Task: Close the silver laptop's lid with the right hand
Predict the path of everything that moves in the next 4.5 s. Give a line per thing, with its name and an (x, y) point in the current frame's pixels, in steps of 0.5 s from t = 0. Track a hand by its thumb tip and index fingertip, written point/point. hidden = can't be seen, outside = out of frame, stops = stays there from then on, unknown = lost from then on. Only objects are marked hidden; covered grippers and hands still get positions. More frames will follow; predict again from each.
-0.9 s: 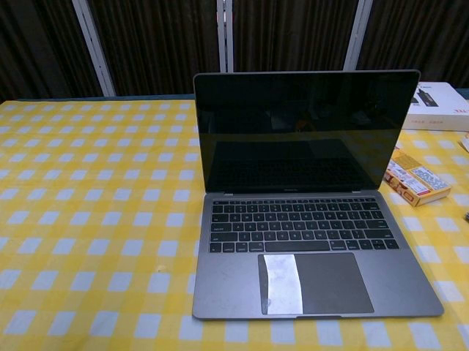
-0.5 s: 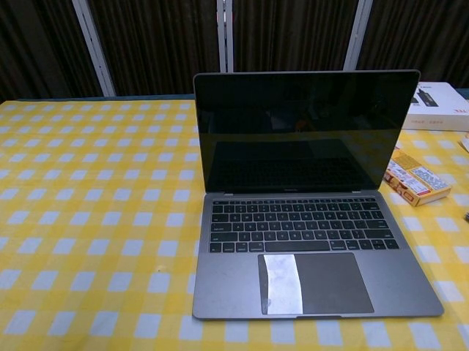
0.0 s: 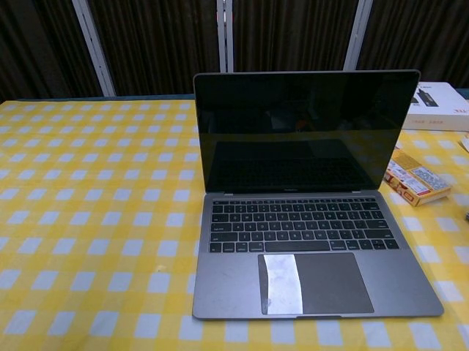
silver laptop: (311, 196) (311, 196) (311, 196) (311, 198) (312, 216) (314, 244) (313, 256) stops
right five-fingered robot hand: outside (418, 12)/(354, 25) (398, 35)/(339, 55) (385, 55)/(332, 77) (389, 87)/(327, 115) (401, 158)/(336, 186) (409, 214)/(349, 238) (412, 233)/(354, 252) (418, 225)/(357, 233) (443, 170)/(370, 146)

